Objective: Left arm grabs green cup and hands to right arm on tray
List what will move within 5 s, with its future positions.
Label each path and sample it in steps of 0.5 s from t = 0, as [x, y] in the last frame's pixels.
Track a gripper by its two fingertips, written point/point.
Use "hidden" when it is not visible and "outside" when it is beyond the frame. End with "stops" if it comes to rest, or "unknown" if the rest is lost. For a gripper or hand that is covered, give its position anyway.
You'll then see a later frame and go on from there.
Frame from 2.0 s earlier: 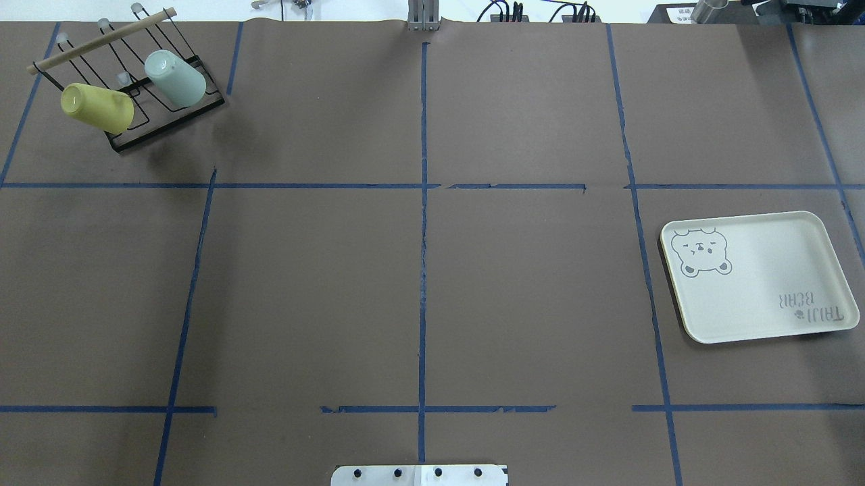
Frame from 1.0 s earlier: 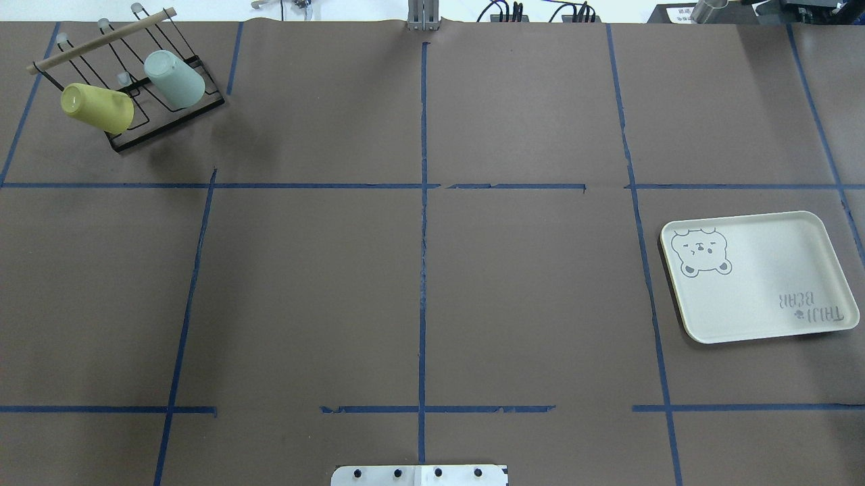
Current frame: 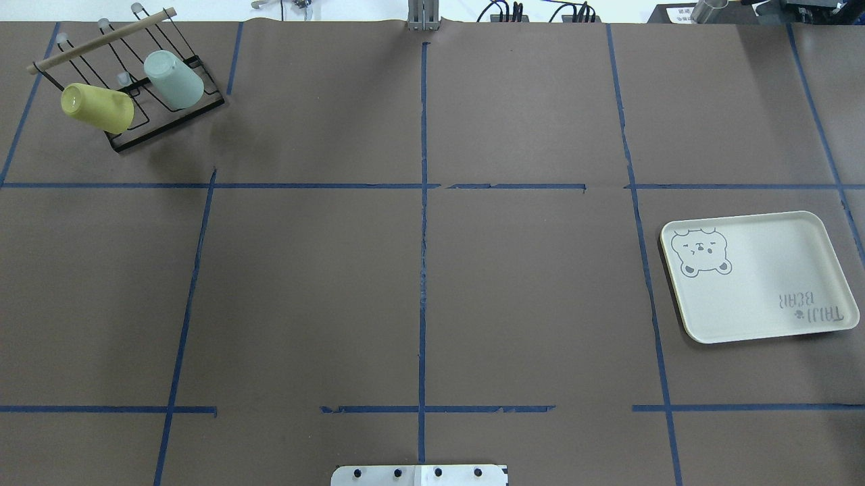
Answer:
pale green cup: [174, 78] [174, 78] [174, 78] [174, 78] [174, 78] [176, 78] [178, 76] [167, 65] [137, 47] [140, 52] [185, 76]
robot's left gripper: outside [54, 40]/[114, 46] [112, 42]/[166, 46] [138, 57]/[190, 62] [144, 64]/[193, 69] [151, 67]/[195, 71] [154, 63]/[190, 66] [140, 48]/[176, 51] [93, 27]/[131, 26] [98, 39]/[134, 30] [157, 74]/[188, 57]
robot's right gripper: outside outside outside outside outside outside outside outside outside outside [818, 199]/[860, 209]

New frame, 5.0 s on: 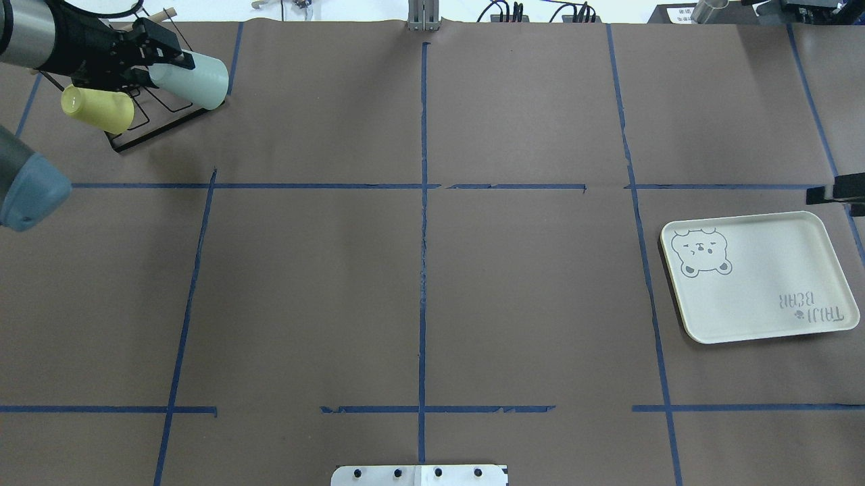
pale green cup: [189, 78] [252, 129] [308, 181] [331, 214] [350, 239] [360, 249] [367, 255] [372, 261] [372, 262] [373, 260] [378, 254]
robot's left gripper: [161, 76]/[191, 59] [228, 132]/[251, 108] [285, 188]/[303, 160] [322, 235]/[336, 208] [325, 248]/[332, 215] [339, 268]/[344, 231] [349, 271]/[354, 231] [353, 275]/[359, 235] stops
robot's right gripper: [808, 198]/[849, 209] [685, 190]/[715, 210] [609, 209]/[629, 231] [505, 243]/[516, 267] [451, 252]/[460, 278] [443, 242]/[452, 269] [412, 227]/[425, 257] [395, 220]/[411, 251] [381, 215]/[397, 247] [375, 222]/[383, 237] [374, 227]/[376, 231]

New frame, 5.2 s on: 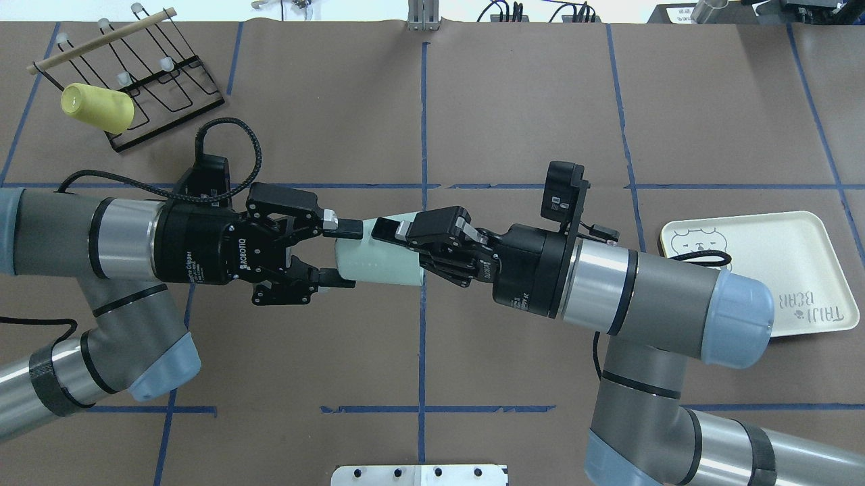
pale green cup: [380, 252] [382, 250] [395, 241] [479, 216] [598, 191] [727, 170] [794, 184] [799, 209] [784, 234] [772, 253] [765, 257]
robot's left gripper: [357, 275]/[363, 230] [343, 253]/[350, 194] [330, 200]/[343, 152] [272, 166]/[304, 134] [148, 116]/[191, 101] outside/[26, 110] outside outside stops
robot's right gripper: [375, 228]/[376, 230] [375, 229]/[376, 231] [387, 219]/[389, 221] [456, 201]/[458, 202] [580, 187]/[583, 186] [716, 172]/[718, 171] [766, 191]/[768, 190] [777, 211]/[780, 211] [751, 243]/[754, 243] [741, 257]/[743, 257] [723, 264]/[751, 260]

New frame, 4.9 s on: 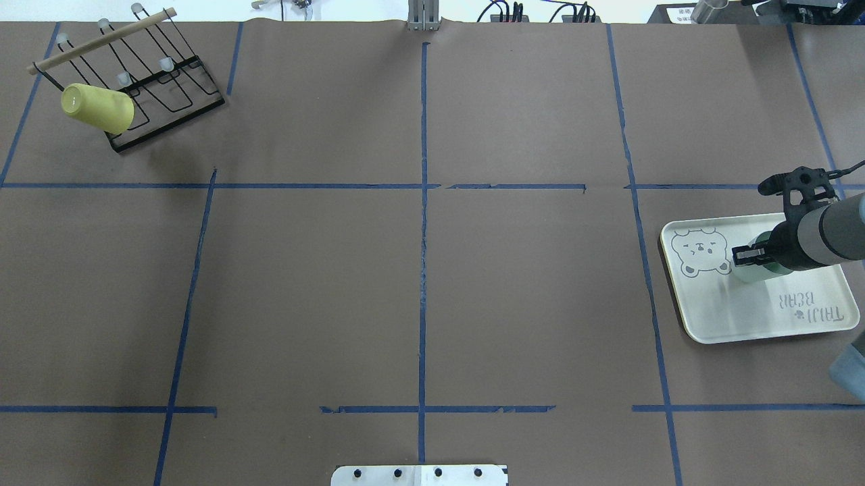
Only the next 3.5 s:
robot's right gripper: [727, 263]/[747, 260] [756, 245]/[806, 237] outside outside stops

